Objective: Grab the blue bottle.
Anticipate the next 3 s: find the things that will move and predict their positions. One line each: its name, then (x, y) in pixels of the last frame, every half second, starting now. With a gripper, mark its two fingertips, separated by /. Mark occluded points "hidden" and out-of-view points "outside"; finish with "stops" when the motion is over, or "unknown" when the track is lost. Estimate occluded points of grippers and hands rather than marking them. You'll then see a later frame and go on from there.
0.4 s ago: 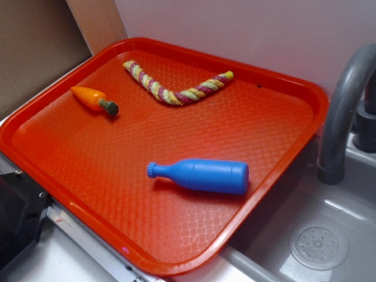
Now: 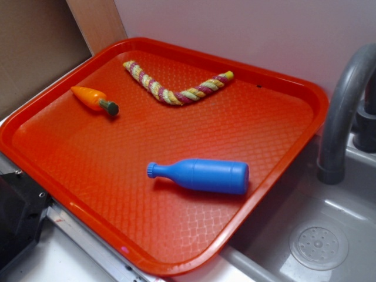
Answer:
robot's right gripper: outside (56, 7)/(68, 32) (160, 60)/(156, 94) (200, 113)/(192, 150) (213, 146)/(202, 187) (211, 171)/(200, 216) (217, 172)/(209, 212)

